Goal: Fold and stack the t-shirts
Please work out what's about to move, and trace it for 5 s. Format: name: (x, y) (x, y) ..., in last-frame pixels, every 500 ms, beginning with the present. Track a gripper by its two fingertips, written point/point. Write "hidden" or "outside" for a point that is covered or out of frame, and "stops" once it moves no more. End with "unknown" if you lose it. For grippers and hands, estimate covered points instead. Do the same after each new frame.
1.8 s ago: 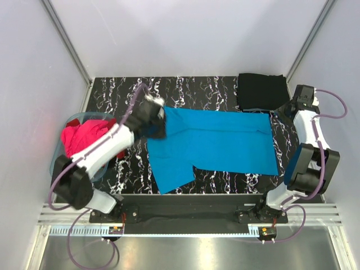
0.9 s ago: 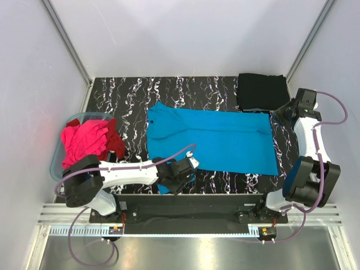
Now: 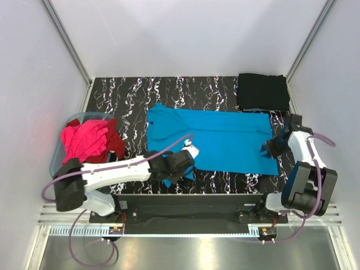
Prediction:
blue t-shirt: (208, 142) (213, 138) (214, 137) (214, 135) (213, 132) (212, 131) stops
left gripper: (172, 182)/(175, 183) (161, 152)/(166, 153) (164, 146)/(168, 146) (166, 141)/(170, 142) (168, 134)/(172, 134) (167, 131)/(171, 132) (165, 127)/(169, 128) (165, 125)/(169, 126) (167, 124)/(171, 124) (167, 122)/(171, 123) (169, 120)/(173, 120)
right gripper: (260, 150)/(265, 157) (261, 165)/(266, 172) (261, 167)/(266, 173) (266, 165)/(270, 170) (270, 149)/(274, 154) (267, 137)/(270, 141) (263, 132)/(267, 136) (263, 129)/(266, 134) (263, 129)/(267, 133) (267, 126)/(271, 132) (266, 130)/(270, 136)

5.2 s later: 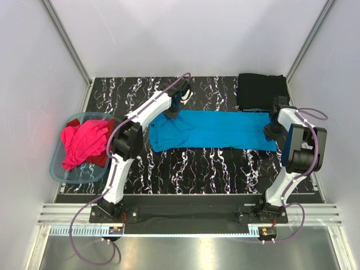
left gripper: (170, 118)/(174, 119) (174, 114)/(178, 114) (180, 115)/(183, 116) (181, 116)/(184, 116) (182, 117)/(185, 117) (173, 121)/(177, 122) (160, 136)/(166, 137) (158, 136)/(164, 136) (164, 122)/(169, 123) (170, 119)/(176, 119) (173, 122)/(178, 122)
right gripper: (263, 133)/(268, 140) (263, 133)/(267, 141) (262, 133)/(267, 140) (263, 134)/(268, 141) (263, 134)/(268, 142) (264, 134)/(269, 141) (261, 133)/(265, 139) (259, 134)/(262, 139) (261, 134)/(264, 139) (262, 126)/(266, 131) (260, 123)/(265, 129)

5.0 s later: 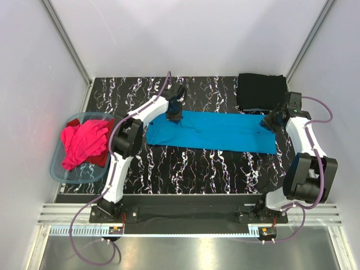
blue t-shirt: (209, 130) (209, 130) (209, 130) (209, 130) (209, 130) (209, 130) (209, 130) (209, 130) (209, 129) (208, 124) (208, 123)
left gripper: (173, 122)/(178, 123) (175, 119)/(180, 119) (175, 120)/(181, 121) (178, 117)/(183, 118) (180, 112)/(185, 112) (175, 110)/(181, 110) (177, 114)/(183, 115) (179, 120)/(185, 121) (169, 121)/(174, 122) (164, 98)/(169, 97) (179, 102)/(186, 100)
right gripper: (260, 123)/(265, 129) (259, 123)/(265, 129) (259, 123)/(265, 129) (259, 123)/(265, 129) (259, 123)/(265, 128) (259, 122)/(265, 128) (259, 122)/(265, 127) (259, 121)/(265, 127) (258, 120)/(264, 126) (257, 114)/(264, 122) (256, 114)/(263, 121)

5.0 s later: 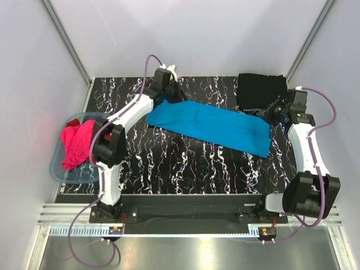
blue t-shirt: (208, 123) (208, 123) (209, 115) (209, 115) (209, 115) (206, 118) (194, 130) (185, 138) (186, 137) (188, 134) (190, 132)
left gripper: (179, 102)/(186, 100) (163, 121)/(168, 121) (166, 100)/(172, 99) (183, 111)/(189, 110) (216, 134)/(222, 134) (207, 137)/(211, 138) (175, 148)/(179, 148) (158, 130)/(163, 130) (160, 106)/(164, 106) (169, 102)/(173, 101) (167, 113)/(174, 111)
right gripper: (256, 114)/(263, 121) (236, 139)/(242, 141) (240, 125)/(246, 130) (245, 124)/(251, 129) (251, 114)/(258, 121) (250, 115)/(257, 123) (240, 128)/(247, 133) (222, 143)/(230, 146) (218, 146)/(226, 149) (218, 145)/(226, 149) (218, 155)/(225, 159)

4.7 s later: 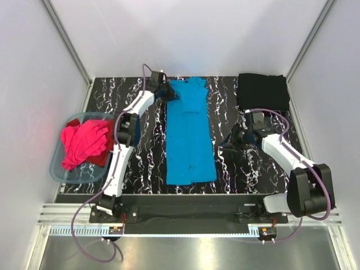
blue t-shirt: (190, 132) (190, 131) (190, 131) (190, 131) (190, 133) (190, 136) (191, 139) (191, 131) (190, 124) (189, 120) (189, 119)
left gripper: (174, 100)/(179, 98) (162, 123)/(170, 120) (158, 150)/(166, 148) (161, 180)/(167, 178) (163, 183)/(168, 182) (164, 186)/(168, 185) (165, 189)/(169, 188) (168, 170)/(172, 168) (168, 142)/(172, 141) (166, 128)/(170, 127) (160, 122)/(166, 122)
right gripper: (219, 146)/(226, 150) (217, 162)/(225, 166) (215, 172)/(223, 176) (213, 175)/(219, 178) (215, 176)/(220, 179) (218, 177)/(222, 179) (220, 178)/(224, 180) (218, 165)/(222, 167) (211, 140)/(214, 141) (209, 124)/(213, 126) (210, 115)/(214, 118)

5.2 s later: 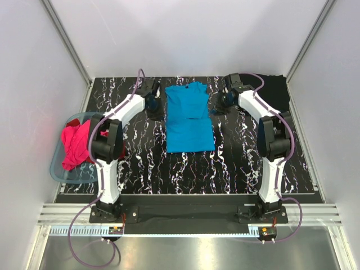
left gripper: (157, 120)/(164, 120) (168, 123)/(173, 122) (163, 110)/(169, 108) (169, 117)/(174, 116) stops
right gripper: (210, 112)/(215, 115) (209, 114)/(214, 116) (209, 94)/(214, 98) (207, 94)/(212, 98) (207, 96)/(212, 99) (202, 98)/(208, 100) (197, 99)/(203, 101) (193, 99)/(199, 101) (189, 97)/(196, 101) stops

